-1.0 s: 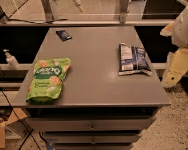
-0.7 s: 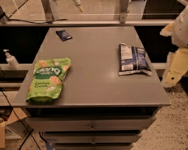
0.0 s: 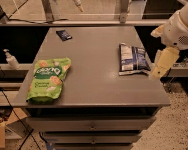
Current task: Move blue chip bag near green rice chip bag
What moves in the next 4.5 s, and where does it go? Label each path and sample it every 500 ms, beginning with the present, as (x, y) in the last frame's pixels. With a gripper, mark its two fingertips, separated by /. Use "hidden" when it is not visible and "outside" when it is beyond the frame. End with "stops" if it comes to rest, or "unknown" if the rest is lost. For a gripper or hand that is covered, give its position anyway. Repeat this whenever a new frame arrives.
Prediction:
blue chip bag: (133, 60) (133, 60) (133, 60) (133, 60) (130, 60) (120, 59) (103, 56) (82, 57) (70, 59) (70, 59)
robot gripper: (152, 78)/(152, 34) (148, 78)/(149, 40) (143, 77)/(145, 45) (139, 77)/(141, 51) (134, 73)/(135, 56) (126, 66)/(126, 56) (110, 59)/(109, 51) (92, 61)/(91, 53) (80, 63)/(78, 54) (79, 63)/(78, 54)

